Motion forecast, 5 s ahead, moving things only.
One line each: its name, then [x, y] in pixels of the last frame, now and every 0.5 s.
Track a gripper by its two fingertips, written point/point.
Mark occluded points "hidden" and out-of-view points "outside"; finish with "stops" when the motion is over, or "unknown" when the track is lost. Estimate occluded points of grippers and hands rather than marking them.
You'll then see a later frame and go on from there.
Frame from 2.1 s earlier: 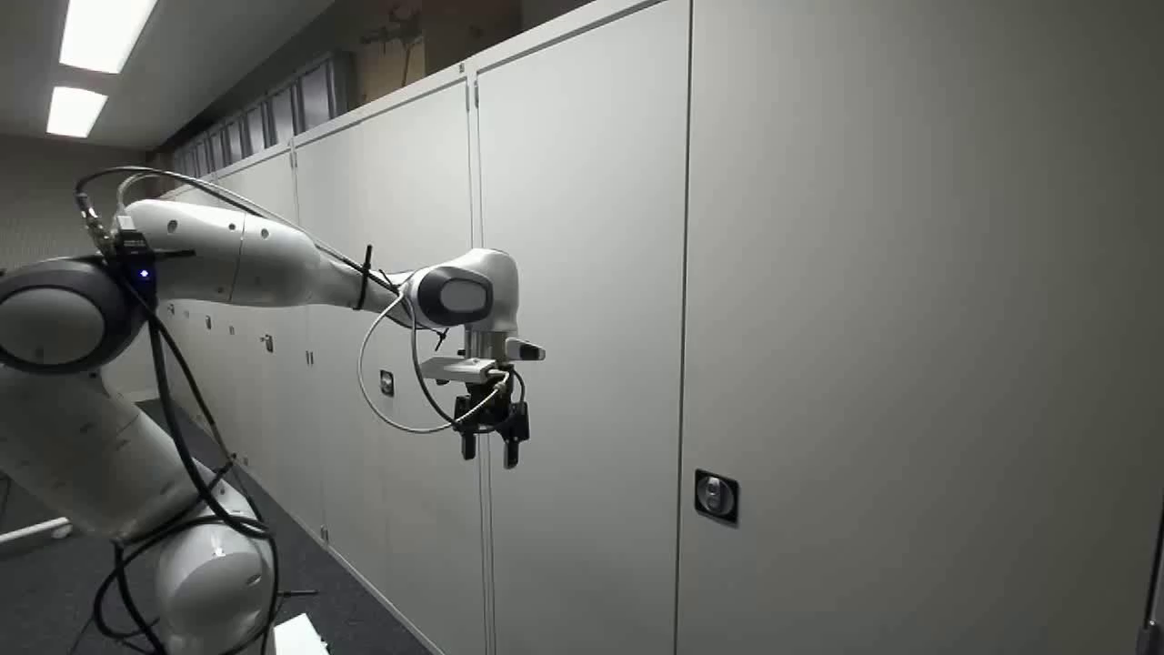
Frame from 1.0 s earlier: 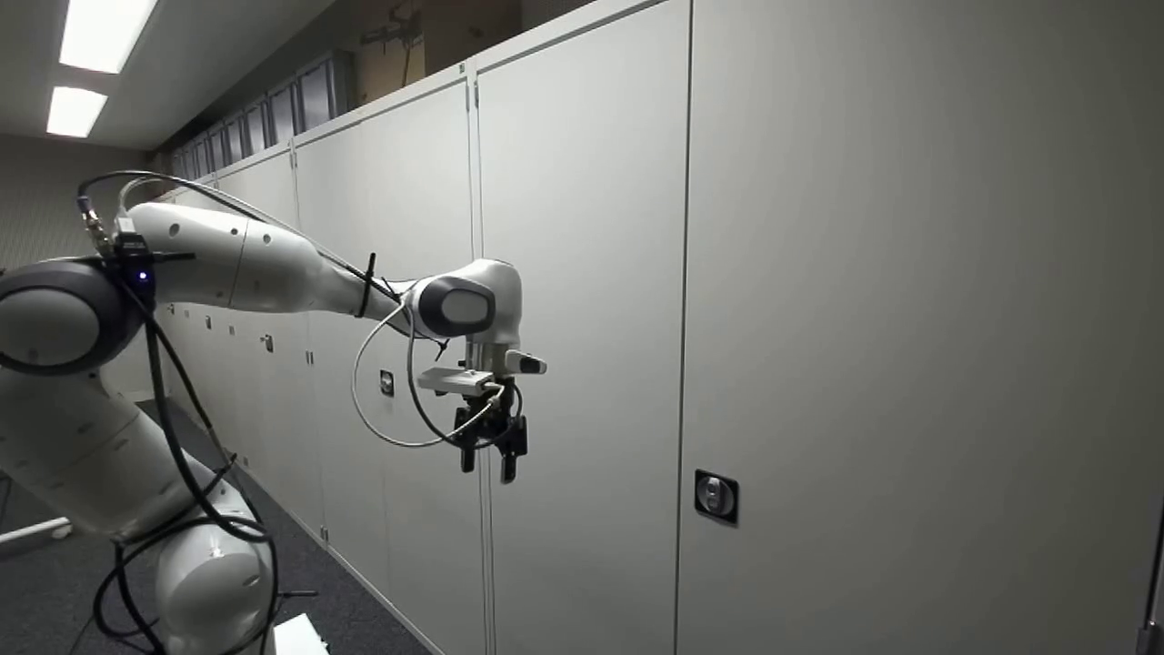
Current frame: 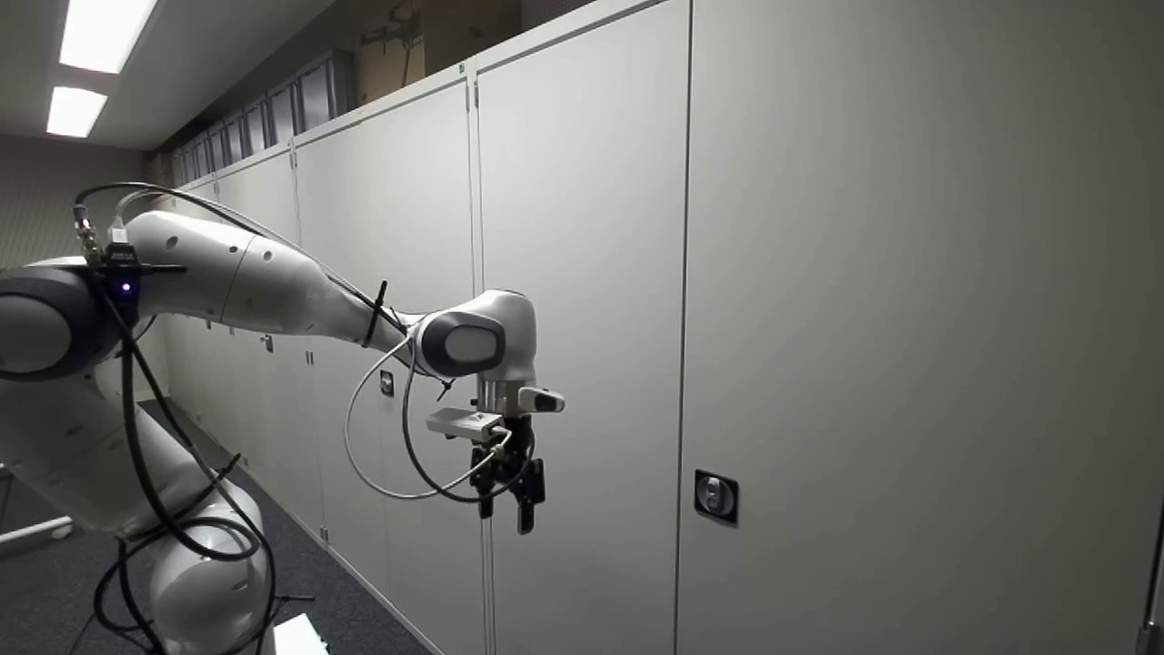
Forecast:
gripper: [526, 532]/[489, 518] [547, 541]/[508, 531] [560, 554]/[522, 543] [578, 553]/[540, 544] [597, 561]/[559, 546] [616, 557]/[580, 538] [628, 553]/[591, 534] [644, 551]/[605, 531] [653, 551]/[613, 530] stops

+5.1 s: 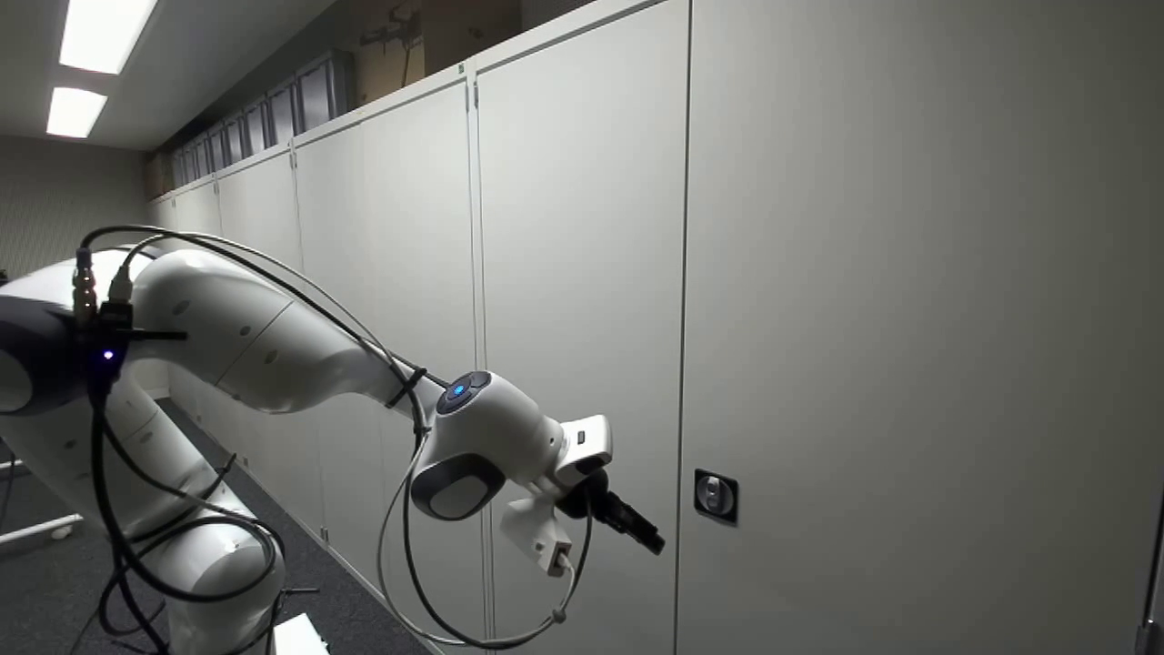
gripper: [661, 544]/[621, 523] [681, 515]/[643, 499] [695, 489]/[657, 475] [723, 464]/[682, 451] [724, 455]/[680, 446] [719, 468]/[673, 455] [712, 477]/[667, 458] [707, 483]/[662, 461] [712, 494]/[666, 471] [723, 508]/[675, 488] [736, 517]/[686, 501]

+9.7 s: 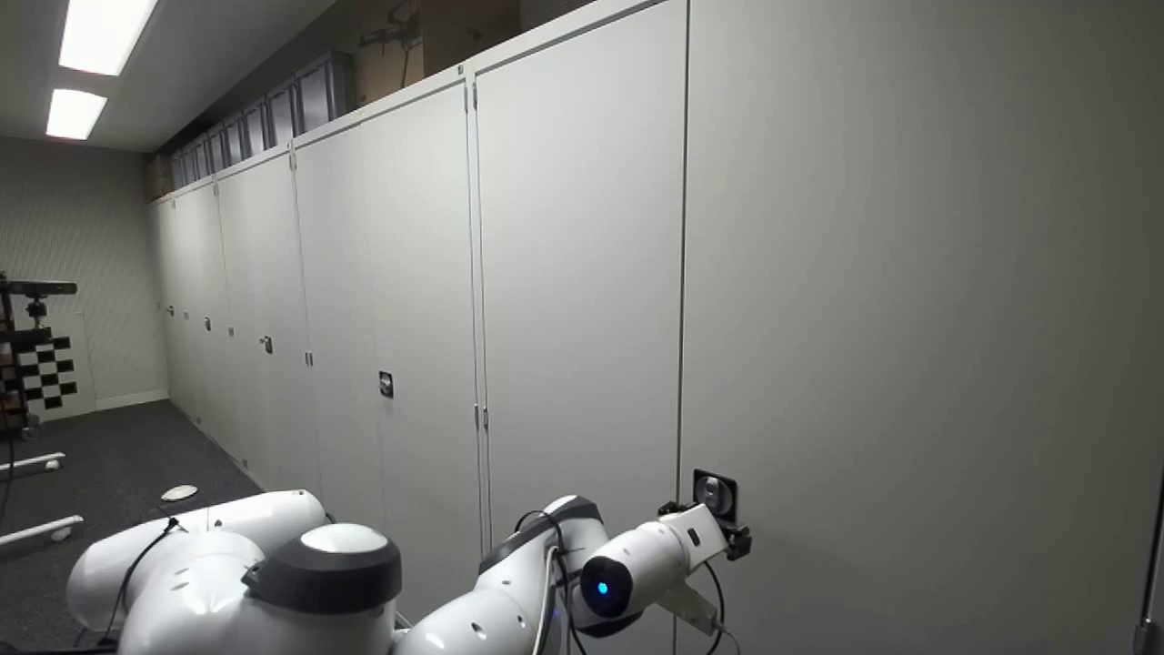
gripper: [744, 528]/[698, 508] [743, 517]/[697, 502] [742, 504]/[696, 491] [736, 520]/[691, 504] [734, 515]/[691, 498] [733, 507]/[696, 493] [725, 500]/[695, 490] stops

